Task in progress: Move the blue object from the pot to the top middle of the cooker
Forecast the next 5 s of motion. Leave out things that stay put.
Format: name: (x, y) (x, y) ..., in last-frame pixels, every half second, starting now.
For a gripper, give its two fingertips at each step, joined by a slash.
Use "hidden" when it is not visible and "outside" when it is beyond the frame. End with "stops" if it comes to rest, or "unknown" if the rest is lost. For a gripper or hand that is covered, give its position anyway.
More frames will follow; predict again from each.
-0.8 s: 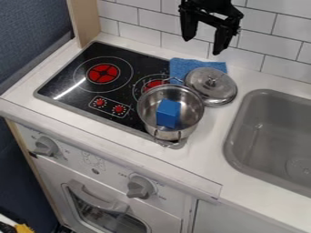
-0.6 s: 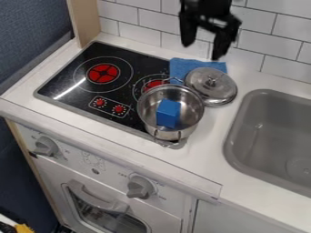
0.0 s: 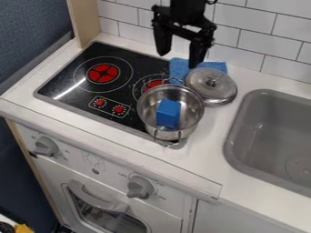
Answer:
blue cube: (168, 113) (168, 113) (168, 113) (168, 113) (168, 90) (168, 62) (169, 33) (171, 40) (158, 51) (155, 54) (152, 57)
black robot gripper: (162, 55)/(192, 68) (151, 85)/(182, 99) (151, 97)/(181, 112) (152, 109)/(180, 124) (153, 91)/(179, 104) (154, 64)/(178, 76) (155, 38)/(178, 48) (157, 44)/(178, 53) (145, 54)/(165, 63) (140, 58)/(163, 67) (134, 61)/(160, 71)

